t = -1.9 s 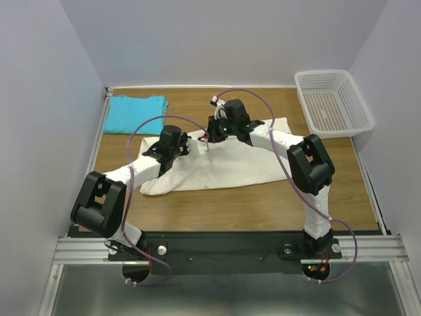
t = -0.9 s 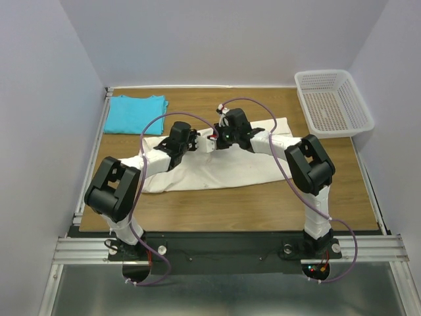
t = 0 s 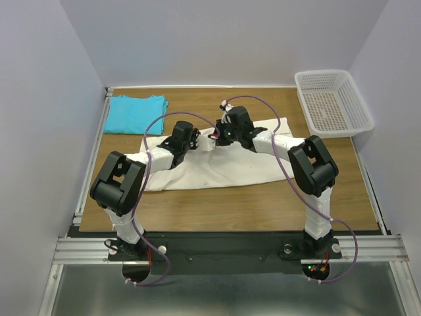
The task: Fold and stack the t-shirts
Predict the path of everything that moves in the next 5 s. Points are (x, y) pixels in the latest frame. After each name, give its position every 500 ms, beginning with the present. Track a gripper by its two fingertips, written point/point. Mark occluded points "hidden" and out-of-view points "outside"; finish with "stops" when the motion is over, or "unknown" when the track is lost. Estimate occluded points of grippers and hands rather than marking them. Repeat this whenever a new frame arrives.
robot's left gripper: (184, 131)/(184, 131) (182, 131)/(182, 131) (183, 132)/(183, 132) (181, 120)/(183, 133) (143, 106)/(166, 111) (135, 166)/(153, 155) (136, 182)/(152, 172) (141, 182)/(152, 176) (146, 183)/(149, 181) stops
robot's right gripper: (209, 142)/(209, 142) (206, 138)/(206, 138) (206, 139)/(206, 139) (207, 137)/(214, 137) (221, 135)/(228, 127) (272, 163)/(281, 156) (291, 169)/(302, 164) (295, 173)/(306, 169) (300, 173)/(311, 170) (304, 176)/(314, 175) (302, 174)/(310, 174)

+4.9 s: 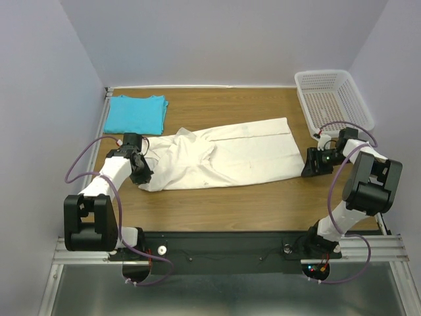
white t-shirt: (224, 157) (224, 157) (226, 158) (228, 160) (230, 163) stops
robot's left gripper: (147, 181)/(147, 181) (147, 181)/(147, 181) (145, 183)/(145, 183) (146, 189)/(146, 188) (149, 193)/(149, 193) (139, 189)/(151, 184) (140, 156)/(154, 148) (148, 146)/(158, 140) (151, 149)/(160, 143) (154, 150)/(160, 145) (158, 146)/(158, 146)
robot's right gripper: (302, 175)/(311, 175) (304, 171)/(305, 171) (310, 170)/(310, 170) (315, 173)/(315, 173) (317, 177)/(317, 177) (320, 177)/(327, 176) (315, 160)/(323, 159) (291, 135)/(297, 133) (275, 129)/(280, 128) (277, 131)/(282, 130) (278, 133)/(283, 133)

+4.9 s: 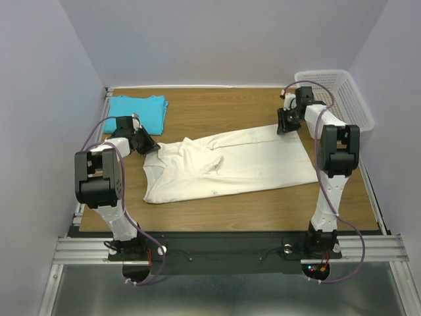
robot's left gripper: (159, 147)/(159, 147) (151, 144)/(151, 144) (145, 145)/(152, 140) (119, 128)/(135, 119) (130, 157)/(143, 145) (132, 156)/(143, 147) (121, 144)/(136, 135) (127, 150)/(140, 140) (130, 152)/(143, 142) stops
robot's right gripper: (278, 133)/(283, 132) (280, 133)/(285, 132) (279, 133)/(285, 132) (273, 121)/(282, 115) (286, 178)/(287, 166) (271, 146)/(274, 135) (202, 132)/(206, 124) (193, 132)/(200, 125) (196, 137)/(203, 131) (195, 141)/(201, 135) (195, 141)/(199, 138)

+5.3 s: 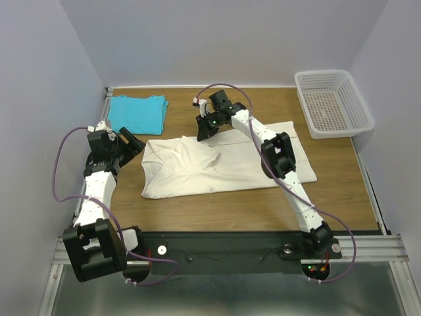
white t-shirt: (229, 161) (235, 155) (242, 150) (245, 144) (245, 139) stops
robot's left gripper: (131, 154)/(144, 144) (132, 155)/(145, 145) (133, 155)/(146, 145) (135, 155)/(148, 146) (141, 154)/(153, 146) (138, 149)/(151, 141) (138, 151)/(152, 145) (141, 152)/(155, 147) stops
robot's right gripper: (198, 141)/(198, 140) (207, 138)/(207, 138) (230, 129)/(230, 129) (235, 109)/(235, 109) (236, 104)/(241, 104) (243, 100)/(254, 91) (283, 181)/(289, 169) (294, 189)/(300, 178) (296, 189)/(299, 183) (298, 188)/(298, 188) (296, 188)/(296, 188)

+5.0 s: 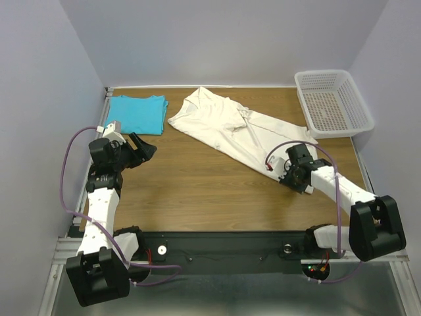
white t-shirt: (245, 139) (245, 149) (243, 155) (243, 157) (243, 158) (243, 158) (243, 158) (243, 158) (244, 160) stops
robot's left gripper: (142, 153)/(156, 147) (142, 153)/(156, 147) (144, 153)/(157, 148) (155, 154)/(167, 149) (196, 162)/(208, 166) (242, 191)/(251, 208) (256, 215)/(261, 233) (261, 221)/(263, 239) (263, 220)/(265, 233) (266, 229)/(266, 230) (268, 227)/(268, 228)
robot's right gripper: (296, 188)/(296, 188) (278, 206)/(278, 206) (263, 215)/(263, 215) (254, 221)/(253, 213) (287, 173)/(302, 157) (309, 175)/(328, 169) (310, 181)/(326, 175) (308, 182)/(323, 175) (307, 182)/(322, 176) (309, 184)/(323, 177) (311, 189)/(325, 183)

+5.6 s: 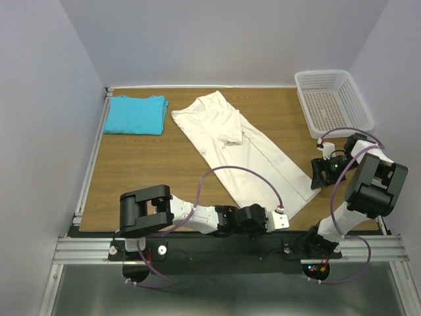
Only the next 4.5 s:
white t-shirt: (244, 161) (243, 158) (242, 154) (240, 150) (234, 145) (230, 141) (227, 137) (227, 136) stops
robot's left gripper: (267, 227)/(268, 227) (267, 227)/(268, 227) (268, 220)/(268, 220) (263, 200)/(263, 200) (251, 177)/(251, 178) (225, 155)/(225, 155) (208, 147)/(208, 147) (205, 146)/(205, 146) (199, 144)/(199, 144) (199, 144)/(199, 144)
robot's right gripper: (312, 188)/(324, 185) (311, 191)/(316, 190) (314, 178)/(314, 178) (308, 162)/(308, 162) (284, 142)/(284, 142) (265, 123)/(265, 123) (245, 113)/(245, 113) (242, 111)/(242, 111) stops

